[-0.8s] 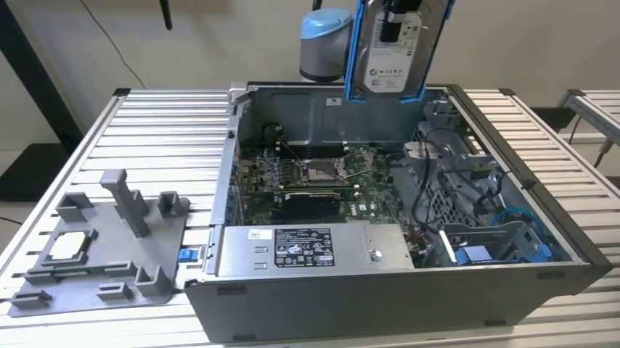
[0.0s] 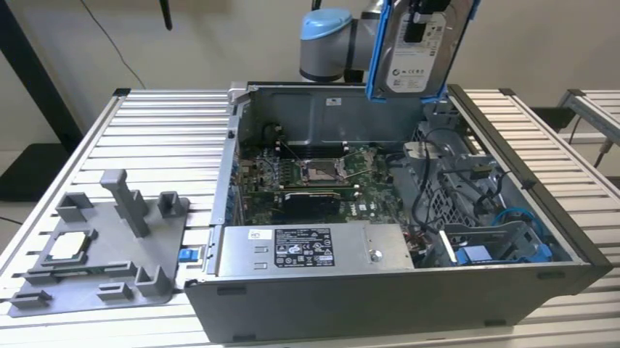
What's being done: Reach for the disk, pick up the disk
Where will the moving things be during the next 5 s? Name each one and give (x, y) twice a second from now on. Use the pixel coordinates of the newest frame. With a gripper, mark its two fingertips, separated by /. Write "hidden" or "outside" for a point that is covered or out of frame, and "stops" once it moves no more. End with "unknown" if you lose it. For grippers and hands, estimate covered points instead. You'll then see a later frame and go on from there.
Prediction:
hard disk in blue caddy: (419, 41) (431, 41) (442, 41) (453, 41) (465, 41) (467, 41) (468, 42) (470, 42) (473, 44) (477, 47) (482, 51)
gripper: (412, 38)/(412, 38) (425, 38)/(425, 38) (437, 38)/(437, 38) (449, 39)/(449, 39) (460, 39)/(460, 39) (462, 39)/(462, 39) (463, 39)/(463, 39) (464, 39)/(464, 39) (466, 41)/(466, 41) (470, 44)/(470, 44) (475, 48)/(475, 48)

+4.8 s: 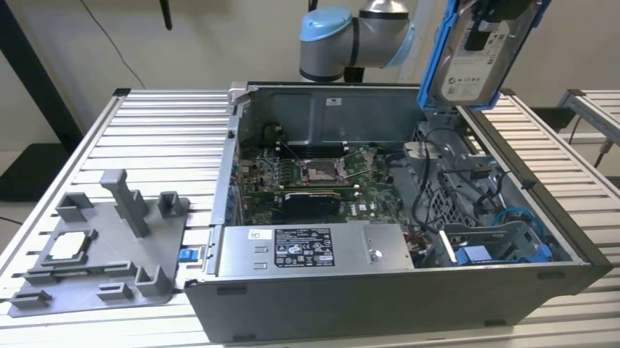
hard disk in blue caddy: (480, 48) (486, 54) (493, 60) (500, 66) (510, 74) (517, 84) (524, 96) (529, 112) (534, 127) (539, 143) (544, 159)
gripper: (472, 46)/(472, 46) (478, 50)/(478, 50) (484, 56)/(484, 56) (491, 63)/(491, 63) (500, 71)/(500, 71) (509, 79)/(509, 79) (519, 89)/(519, 89) (530, 103)/(530, 103) (538, 120)/(538, 120) (544, 139)/(544, 139) (542, 155)/(542, 155)

